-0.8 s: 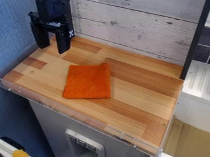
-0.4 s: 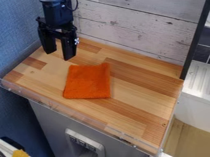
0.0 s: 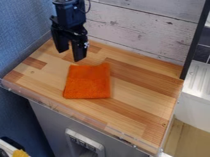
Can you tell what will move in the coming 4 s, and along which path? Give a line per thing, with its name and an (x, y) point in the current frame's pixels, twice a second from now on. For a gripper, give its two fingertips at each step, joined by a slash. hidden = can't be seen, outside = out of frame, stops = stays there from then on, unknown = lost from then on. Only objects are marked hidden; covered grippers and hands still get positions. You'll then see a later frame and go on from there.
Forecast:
orange folded cloth: (88, 82) (88, 82) (88, 82) (88, 82) (88, 82) (88, 81) (92, 85) (100, 91) (104, 96)
black robot gripper: (64, 51)/(79, 60) (75, 48)/(88, 59) (82, 52)/(93, 62) (86, 66)/(93, 73) (90, 81)/(93, 83) (89, 84)/(92, 86) (94, 89)/(97, 90) (102, 95)/(105, 97) (106, 94)/(113, 97)

